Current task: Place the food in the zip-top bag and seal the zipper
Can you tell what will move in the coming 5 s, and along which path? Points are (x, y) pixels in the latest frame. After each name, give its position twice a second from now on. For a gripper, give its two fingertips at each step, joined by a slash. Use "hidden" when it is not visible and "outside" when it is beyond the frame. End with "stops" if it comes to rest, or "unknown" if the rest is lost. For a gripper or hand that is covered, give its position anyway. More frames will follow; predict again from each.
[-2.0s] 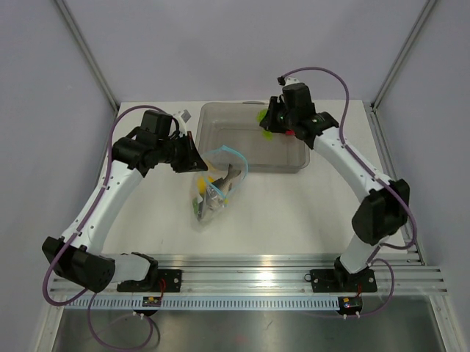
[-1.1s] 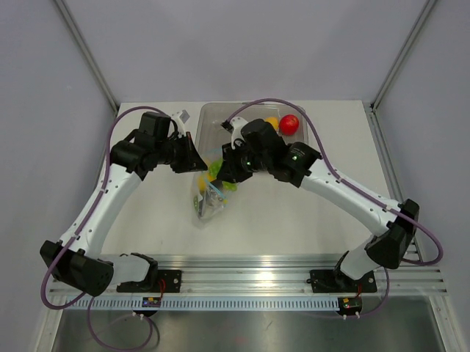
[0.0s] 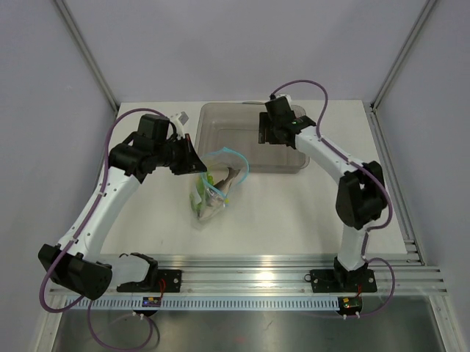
orange fruit: hidden hidden hidden hidden hidden (251, 122) (226, 156) (221, 182) stops
robot's right gripper: (263, 139)/(280, 139) (255, 128)/(275, 126) (259, 123)/(279, 120) (262, 127)/(278, 123) (260, 129)/(274, 126) (248, 124)/(262, 120) (219, 167)/(232, 159) (220, 167)/(237, 158) (267, 122)/(290, 120) (275, 128)/(296, 121) (281, 130)/(299, 123)

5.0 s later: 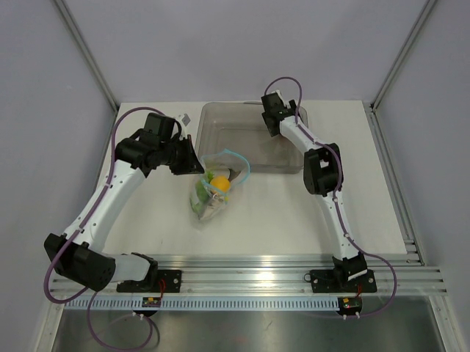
clear zip-top bag with blue zipper: (217, 185) (217, 186) (218, 187) (218, 187) (218, 187) (218, 187) (215, 183) (212, 177) (216, 177) (221, 174) (222, 174)
green lettuce leaf: (202, 192) (202, 193) (203, 194) (203, 194) (203, 194) (203, 194) (203, 190) (209, 182) (210, 191) stops
orange fruit: (220, 185) (220, 186) (220, 186) hidden hidden hidden hidden (214, 178) (216, 177) (220, 174) (220, 174)
red tomato: hidden (289, 131) (273, 125) (245, 150) (225, 179) (220, 185) (216, 188) (208, 197) (218, 195) (221, 192) (222, 192)
gray toy fish: (220, 193) (219, 194) (219, 194) (219, 194) (219, 194) (219, 194) (217, 191) hidden (220, 190) (223, 185) (224, 184)
robot's left gripper: (203, 170)/(203, 170) (203, 172)/(203, 172) (204, 172)/(204, 172) (204, 171)/(204, 171) (205, 171)/(205, 171) (205, 170)/(205, 170) (202, 169)/(202, 169) (193, 166)/(193, 166) (203, 171)/(203, 171) (208, 161)/(208, 161) (209, 159)/(209, 159)
robot's right gripper: (281, 131)/(299, 123) (283, 134)/(301, 128) (261, 124)/(282, 121) (219, 162)/(237, 152) (212, 179)/(232, 167) (238, 161)/(257, 157) (238, 174)/(238, 174) (228, 168)/(228, 168) (213, 159)/(233, 150) (242, 183)/(258, 174) (233, 202)/(242, 197)

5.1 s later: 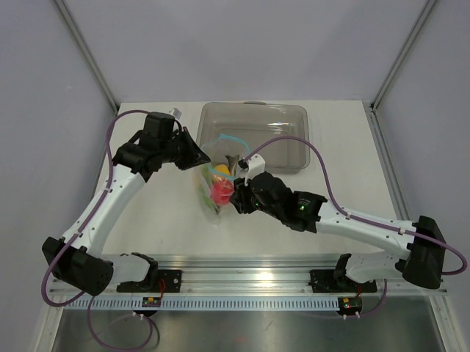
clear zip-top bag with blue zipper: (222, 174) (223, 177) (224, 180) (228, 178) (234, 181) (233, 182) (232, 183) (234, 184) (231, 184) (228, 187) (227, 188)
green lettuce leaf: (209, 190) (214, 193) (219, 196) (224, 195) (231, 197) (232, 200) (231, 201) (231, 200) (229, 202) (226, 203) (224, 201)
orange fruit: (220, 174) (223, 176) (226, 179) (228, 178) (234, 180) (234, 181) (233, 181) (232, 183) (226, 182) (224, 184) (225, 189)
red tomato: (222, 192) (228, 194) (234, 196) (239, 194) (246, 195) (246, 196) (246, 196) (249, 193) (247, 186) stops
gray toy fish: (224, 184) (229, 186) (235, 188) (237, 186) (244, 187) (244, 187) (243, 187) (243, 186) (235, 181) (230, 182) (231, 183)
yellow toy pepper: (205, 185) (208, 190) (212, 195) (214, 195) (220, 197) (219, 199) (219, 200) (217, 203) (214, 207) (215, 207) (220, 206)
robot's left gripper: (209, 159)/(209, 159) (208, 159)/(208, 159) (201, 166)/(208, 163) (193, 152)/(208, 155) (209, 148)/(223, 158) (201, 143)/(218, 151) (223, 147)/(234, 157) (223, 155)/(223, 155) (204, 152)/(221, 161) (235, 144)/(245, 160) (248, 157)/(253, 169)
robot's right gripper: (230, 198)/(238, 194) (235, 189)/(235, 189) (244, 183)/(244, 183) (252, 178)/(252, 178) (257, 180)/(257, 180) (254, 181)/(254, 181) (254, 182)/(254, 182) (259, 176)/(259, 176) (254, 167)/(254, 167) stops

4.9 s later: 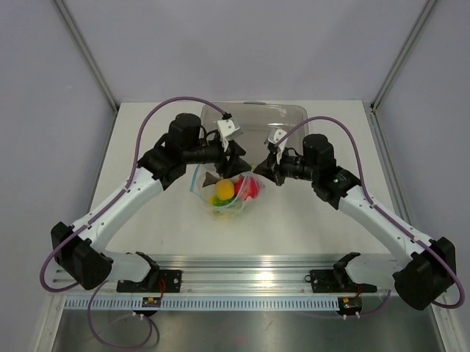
clear zip-top bag with blue zipper: (227, 188) (228, 188) (229, 188) (232, 188) (233, 188) (231, 188) (234, 188) (232, 188) (231, 188) (236, 188) (252, 182)
green lettuce leaf: (224, 201) (225, 201) (226, 202) (227, 202) (228, 202) (227, 202) (228, 202) (226, 202) (226, 202) (232, 202) (250, 198)
orange fruit: (225, 189) (226, 188) (226, 187) (228, 186) (228, 187) (227, 187) (228, 187) (228, 187) (227, 187) (231, 186) (247, 180)
red tomato: (247, 188) (248, 189) (248, 190) (249, 191) (249, 192) (248, 191) (248, 194) (248, 194) (248, 194) (253, 190) (269, 180)
gray toy fish: (231, 183) (234, 183) (235, 183) (236, 183) (236, 183) (236, 183) (236, 184) (236, 184) (236, 184) (240, 184) hidden
yellow toy pepper: (220, 206) (221, 207) (221, 207) (220, 208) (220, 208) (220, 208) (220, 208) (220, 208) (220, 208) (222, 207) (236, 202)
robot's left gripper: (246, 154)/(252, 167) (251, 161)/(254, 170) (255, 166)/(255, 167) (256, 170)/(256, 170) (255, 171)/(255, 171) (255, 171)/(255, 171) (254, 173)/(254, 173) (253, 173)/(253, 173) (253, 172)/(253, 172) (253, 171)/(253, 171) (231, 170)/(231, 170)
robot's right gripper: (254, 169)/(254, 169) (254, 170)/(254, 170) (254, 170)/(254, 170) (258, 174)/(260, 169) (255, 181)/(258, 172) (251, 182)/(254, 173) (255, 182)/(261, 166) (250, 183)/(254, 170) (251, 175)/(251, 175) (262, 169)/(262, 169) (286, 158)/(286, 158)

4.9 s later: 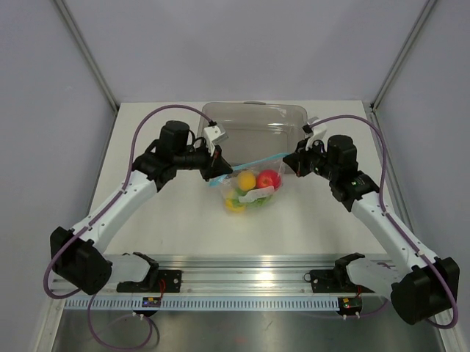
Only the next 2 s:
clear zip-top bag with blue zipper: (250, 182) (261, 180) (260, 181) (254, 175) (252, 174)
orange fruit: (246, 180) (257, 178) (256, 179) (249, 174) (249, 173)
red tomato: (268, 180) (277, 176) (276, 177) (270, 171) (270, 172)
robot's left gripper: (232, 169)/(232, 170) (225, 174)/(225, 174) (224, 174)/(224, 174) (218, 159)/(228, 170) (182, 140)/(207, 150)
robot's right gripper: (285, 158)/(285, 158) (299, 155)/(299, 155) (296, 155)/(300, 154) (305, 147)/(330, 148) (315, 149)/(340, 158)

